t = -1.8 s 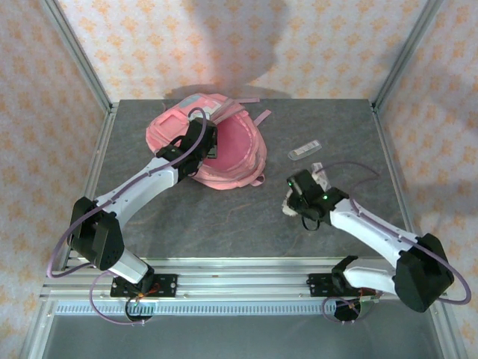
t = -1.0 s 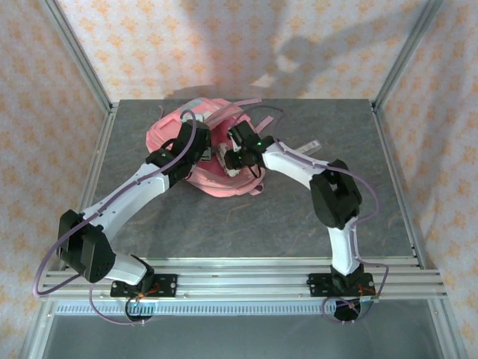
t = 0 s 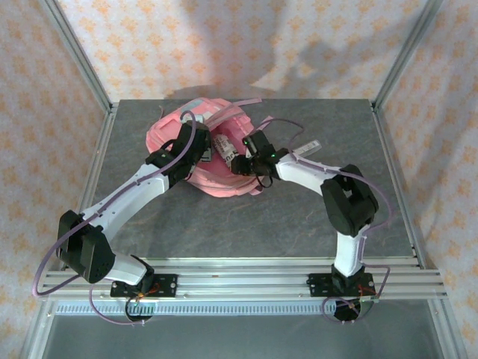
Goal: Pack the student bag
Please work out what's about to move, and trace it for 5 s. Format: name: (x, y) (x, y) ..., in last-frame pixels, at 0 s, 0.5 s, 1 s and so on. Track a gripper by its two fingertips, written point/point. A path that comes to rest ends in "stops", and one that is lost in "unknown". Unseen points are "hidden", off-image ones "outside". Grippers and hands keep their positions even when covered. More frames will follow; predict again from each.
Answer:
pink backpack: (207, 147) (207, 147) (207, 147) (207, 147) (207, 148) (207, 149) (206, 149) (208, 149) (217, 150) (222, 152) (222, 152)
white patterned pencil pouch: (227, 152) (225, 148) (223, 144) (226, 150) (220, 143) (218, 144) hidden hidden hidden hidden hidden
robot's left gripper: (198, 141)/(198, 141) (199, 143)/(199, 143) (200, 146)/(200, 146) (200, 147)/(200, 147) (201, 153)/(201, 153) (201, 152)/(201, 152) (204, 154)/(204, 154) (217, 164)/(217, 164) (252, 169)/(261, 169) (212, 179)/(228, 174) (196, 181)/(210, 172)
robot's right gripper: (235, 167)/(245, 168) (230, 157)/(234, 158) (221, 142)/(225, 143) (233, 155)/(239, 157) (220, 142)/(225, 144) (229, 149)/(237, 152) (223, 153)/(225, 154) (233, 158)/(238, 160) (271, 171)/(278, 174) (256, 185)/(265, 186) (244, 186)/(254, 187)

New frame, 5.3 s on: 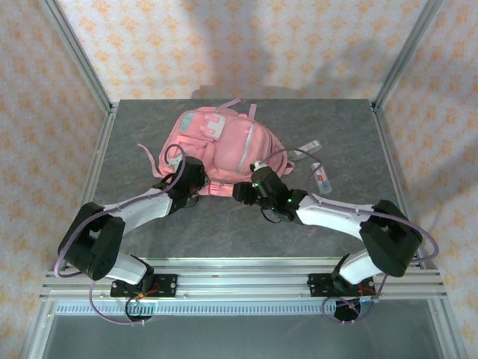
pink backpack: (222, 152) (223, 153) (223, 153) (224, 154) (226, 154) (224, 155) (219, 157) (214, 159) (210, 160) stops
robot's left gripper: (200, 175)/(202, 174) (201, 170)/(201, 170) (204, 174)/(204, 174) (205, 175)/(205, 175) (203, 175)/(203, 175) (192, 168)/(192, 168) (179, 157)/(186, 152) (191, 196)/(202, 187) (200, 186)/(200, 186) (196, 182)/(196, 182) (198, 175)/(198, 175)
robot's right gripper: (236, 189)/(245, 189) (220, 184)/(232, 184) (228, 187)/(230, 187) (229, 187)/(232, 188) (239, 187)/(239, 187) (257, 192)/(257, 192) (218, 201)/(218, 201) (217, 203)/(217, 203) (228, 200)/(228, 200) (245, 195)/(249, 194) (226, 194)/(236, 194)

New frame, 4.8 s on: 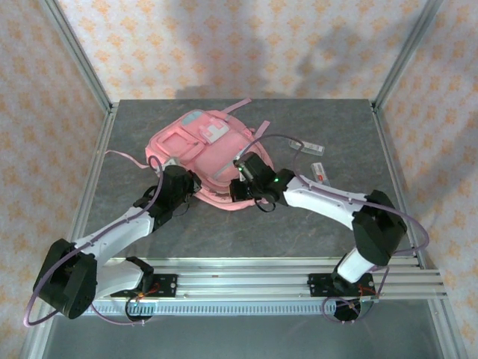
robot's left gripper: (197, 177)/(197, 177) (199, 175)/(199, 175) (205, 175)/(205, 175) (208, 175)/(208, 175) (209, 175)/(209, 175) (209, 175)/(209, 175) (209, 175)/(209, 175) (210, 176)/(210, 176) (209, 177)/(209, 177) (189, 168)/(189, 168) (193, 185)/(205, 175)
robot's right gripper: (233, 190)/(233, 190) (224, 190)/(237, 191) (229, 164)/(236, 165) (246, 178)/(259, 180) (240, 188)/(253, 187) (234, 188)/(242, 187) (232, 190)/(237, 189) (237, 189)/(237, 189) (262, 182)/(262, 182) (242, 185)/(242, 185) (230, 192)/(230, 192)

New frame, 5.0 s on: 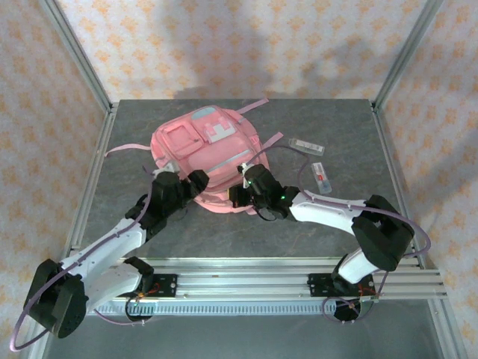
pink backpack: (211, 158) (211, 158) (210, 157) (222, 156) (236, 157) (238, 158) (239, 158) (237, 158) (237, 158) (235, 156) (240, 156)
robot's left gripper: (193, 184)/(205, 174) (205, 193)/(213, 185) (206, 184)/(206, 184) (207, 181)/(207, 181) (182, 161)/(189, 155) (203, 188)/(215, 180) (221, 184)/(221, 184) (213, 179)/(213, 179) (213, 179)/(213, 179) (208, 174)/(208, 174) (206, 172)/(206, 172)
robot's right gripper: (230, 192)/(230, 192) (230, 193)/(230, 193) (242, 186)/(242, 186) (259, 180)/(259, 180) (241, 193)/(241, 193) (238, 194)/(238, 194) (239, 194)/(239, 194) (260, 188)/(260, 188) (274, 170)/(274, 170) (273, 167)/(273, 167) (270, 165)/(270, 165)

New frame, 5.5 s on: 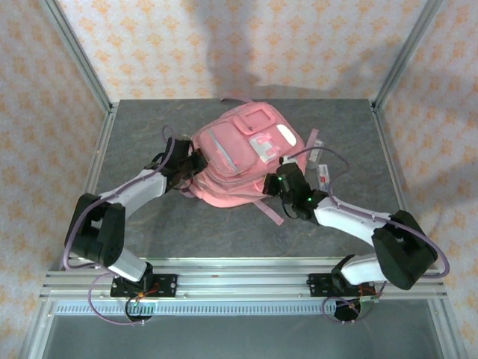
clear case with white label: (315, 154) (317, 156) (317, 156) (317, 156) (317, 156) (317, 156) (317, 156) hidden hidden hidden (313, 175)
robot's left gripper: (203, 160)/(203, 160) (192, 158)/(201, 152) (206, 178)/(217, 172) (211, 180)/(222, 175) (213, 180)/(224, 175) (213, 181)/(224, 175) (212, 180)/(223, 175) (216, 177)/(228, 173) (224, 174)/(241, 170) (226, 168)/(233, 166) (213, 165)/(213, 165)
robot's right gripper: (268, 178)/(268, 178) (259, 166)/(267, 168) (247, 160)/(256, 162) (246, 159)/(255, 162) (250, 160)/(259, 163) (252, 161)/(260, 164) (251, 163)/(258, 166) (249, 161)/(249, 161) (247, 153)/(247, 153) stops

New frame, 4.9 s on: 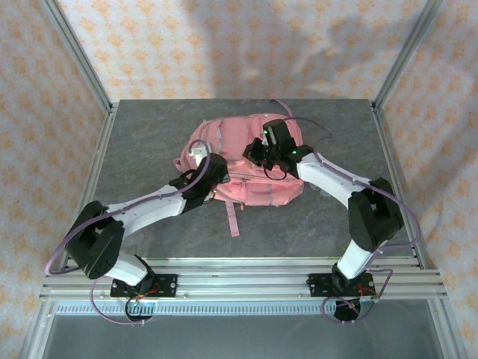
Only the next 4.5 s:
pink backpack: (243, 159) (242, 160) (240, 162) (240, 156) (240, 156) (234, 153) (233, 153) (233, 153) (232, 154) (223, 153)
robot's left gripper: (218, 165)/(218, 165) (208, 167)/(208, 167) (203, 167)/(203, 167) (217, 181)/(217, 181) (204, 178)/(204, 178) (227, 185)/(227, 185) (227, 188)/(227, 188) (219, 188)/(219, 188) (202, 181)/(202, 181) (226, 186)/(226, 186)
robot's right gripper: (245, 153)/(245, 153) (245, 155)/(245, 155) (243, 157)/(243, 157) (247, 152)/(247, 152) (247, 155)/(247, 155) (249, 141)/(255, 143) (241, 160)/(251, 165) (242, 167)/(242, 167) (242, 165)/(242, 165) (252, 142)/(259, 146)

